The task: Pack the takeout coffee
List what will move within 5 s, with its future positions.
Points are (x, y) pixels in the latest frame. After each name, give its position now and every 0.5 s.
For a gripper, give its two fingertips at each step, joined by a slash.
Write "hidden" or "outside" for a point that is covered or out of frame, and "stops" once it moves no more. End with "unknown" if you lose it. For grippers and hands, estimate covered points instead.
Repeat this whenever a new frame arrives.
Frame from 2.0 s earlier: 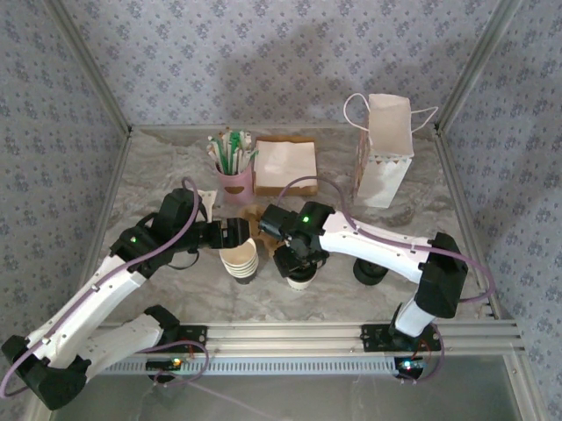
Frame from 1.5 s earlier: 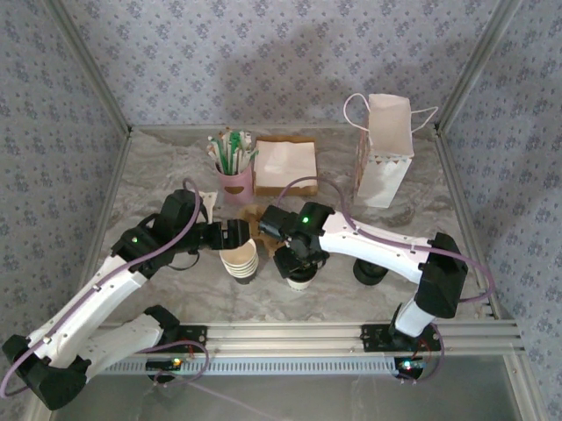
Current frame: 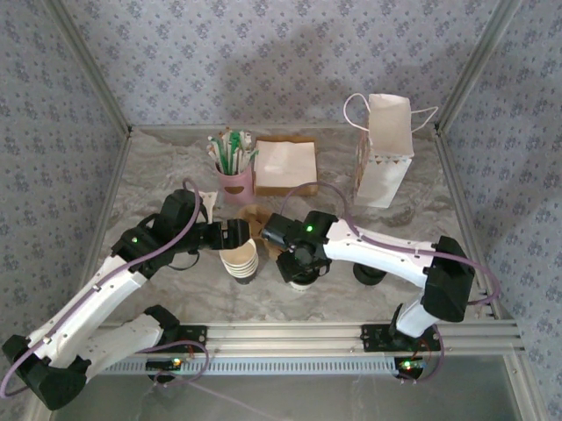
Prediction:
white paper cup with black lid: (302, 274) (303, 274) (303, 274) (303, 274) (302, 274) (301, 275) (297, 275) (294, 275) (293, 274) stops
robot's left gripper: (223, 231)/(248, 230) (225, 232)/(249, 231) (254, 235)/(269, 238) (294, 258)/(302, 261) (302, 265)/(309, 267) (302, 266)/(308, 267) (299, 263)/(309, 266) (292, 258)/(306, 261) (284, 257)/(301, 261) (280, 259)/(298, 262) (284, 262)/(293, 264)
robot's right gripper: (291, 272)/(315, 262) (285, 265)/(314, 254) (317, 261)/(326, 260) (320, 266)/(321, 266) (318, 267)/(318, 268) (316, 266)/(317, 267) (319, 257)/(322, 258) (311, 285)/(315, 285) (309, 278)/(313, 278) (312, 262)/(316, 263) (310, 268)/(310, 268)

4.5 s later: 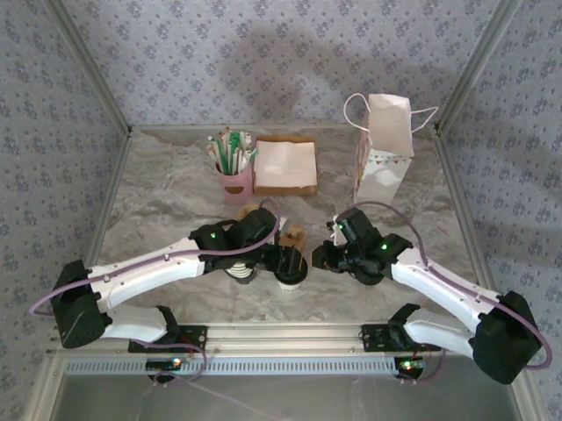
stack of paper cups: (240, 259) (240, 259) (240, 259) (240, 259) (240, 259) (240, 259) (240, 258) (241, 258) (240, 257) (237, 255) (228, 249)
robot's left gripper: (280, 259)/(298, 262) (284, 262)/(293, 264) (286, 262)/(293, 263) (284, 263)/(292, 264) (284, 264)/(291, 265) (284, 264)/(291, 266) (280, 259)/(294, 262) (251, 236)/(277, 241) (199, 234)/(226, 230) (192, 235)/(217, 227) (192, 235)/(216, 227)
robot's right gripper: (311, 263)/(316, 264) (310, 268)/(311, 268) (304, 275)/(305, 275) (304, 274)/(304, 274) (304, 274)/(304, 275) (303, 274)/(303, 274) (309, 267)/(311, 268) (285, 257)/(296, 257) (253, 278)/(266, 273) (242, 274)/(257, 268) (231, 265)/(246, 257)

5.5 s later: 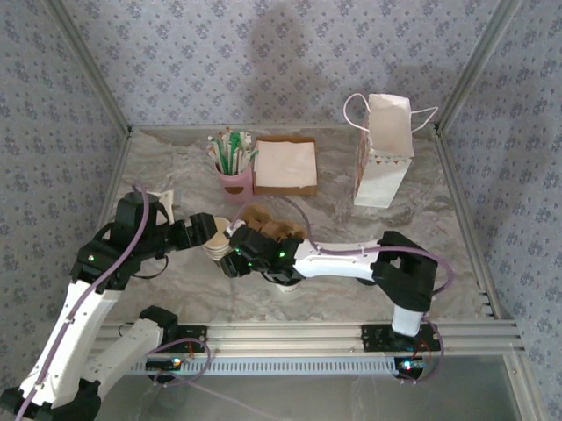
stack of paper cups: (220, 242) (198, 231) (178, 221) (170, 219) (165, 217) (161, 216) stops
white paper bag: (384, 152) (384, 152) (384, 152) (384, 152) (384, 152) (384, 152) (384, 152) (384, 152) (384, 152) (380, 152) (370, 158)
robot's left gripper: (189, 230)/(214, 223) (185, 224)/(210, 217) (186, 221)/(210, 214) (187, 220)/(210, 214) (187, 219)/(211, 213) (188, 217)/(213, 210) (216, 230)/(241, 225) stops
robot's right gripper: (226, 262)/(240, 253) (203, 247)/(218, 239) (187, 247)/(201, 240) (170, 241)/(184, 235) (180, 250)/(198, 241) (215, 238)/(235, 227) (299, 210)/(323, 207) (353, 145)/(373, 148) (364, 130)/(377, 131) (364, 136)/(369, 136) (341, 144)/(342, 143)

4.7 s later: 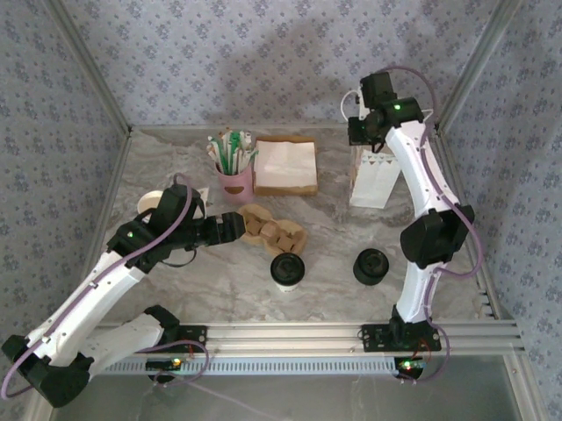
white paper bag: (378, 153) (364, 162) (350, 172) stops
robot's left gripper: (216, 231)/(242, 225) (216, 230)/(242, 224) (215, 230)/(242, 224) (215, 234)/(240, 227) (218, 251)/(233, 246) (228, 262)/(240, 258) (228, 252)/(237, 248) stops
robot's right gripper: (358, 137)/(360, 137) (330, 152)/(331, 152) (329, 166)/(336, 164) (323, 170)/(352, 158) (291, 208)/(315, 191) (273, 230)/(293, 213) (267, 240)/(281, 225) (263, 236)/(275, 224) stops

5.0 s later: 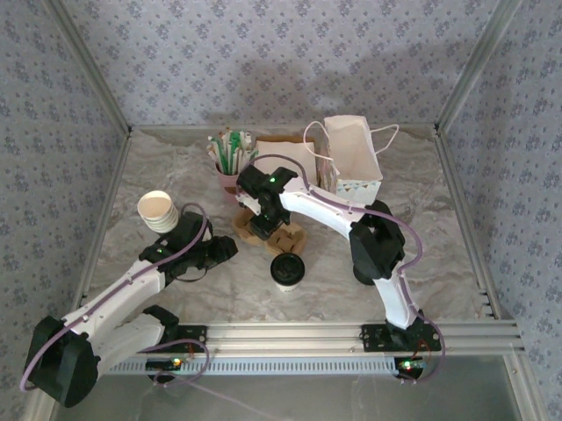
brown pulp cup carrier: (270, 230) (270, 229) (270, 229) (270, 228) (267, 218) (275, 196) (309, 164) (350, 131) (352, 121) (355, 131) (356, 137)
robot's left gripper: (227, 253)/(235, 249) (227, 254)/(235, 249) (226, 254)/(235, 250) (226, 254)/(235, 250) (221, 243)/(231, 237) (214, 222)/(227, 217) (228, 190)/(243, 186) (263, 156)/(285, 151) (290, 151)/(305, 147) (299, 151)/(306, 148) (304, 150)/(310, 148)
robot's right gripper: (264, 234)/(274, 223) (265, 233)/(274, 224) (266, 232)/(273, 224) (265, 230)/(273, 222) (263, 220)/(272, 212) (269, 197)/(278, 192) (304, 167)/(313, 165) (349, 129)/(357, 134) (350, 114)/(359, 120) (348, 132)/(360, 135) (351, 138)/(363, 141)

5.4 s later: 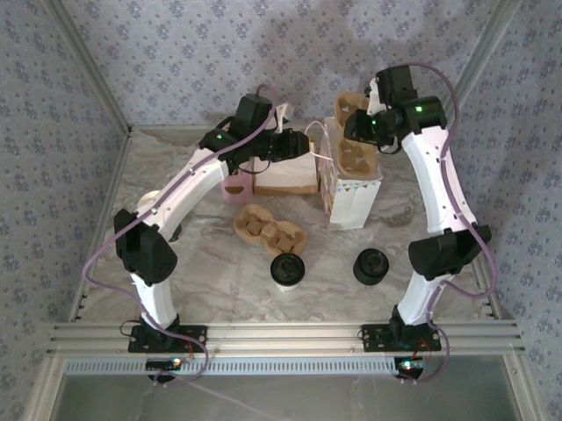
white paper bag: (350, 173) (350, 175) (351, 180) (352, 182) (352, 186) (352, 191) (352, 192) (353, 192) (355, 193) stops
brown pulp cup carrier: (356, 136) (355, 143) (354, 151) (354, 156) (353, 160) (354, 166) (354, 169) (356, 171) (356, 173) (358, 179) (356, 189)
robot's left gripper: (304, 149)/(310, 148) (304, 149)/(310, 148) (304, 149)/(310, 148) (297, 149)/(311, 144) (312, 147)/(321, 145) (309, 170)/(311, 170) (310, 162)/(312, 161) (310, 161)/(312, 161) (312, 165)/(314, 165) stops
robot's right gripper: (349, 133)/(361, 136) (347, 142)/(359, 144) (347, 149)/(359, 151) (347, 154)/(358, 155) (345, 159)/(356, 159) (348, 165)/(359, 165) (345, 168)/(355, 169) (350, 169)/(360, 170) (347, 174)/(358, 173) (348, 181)/(359, 179) (345, 194)/(355, 193)

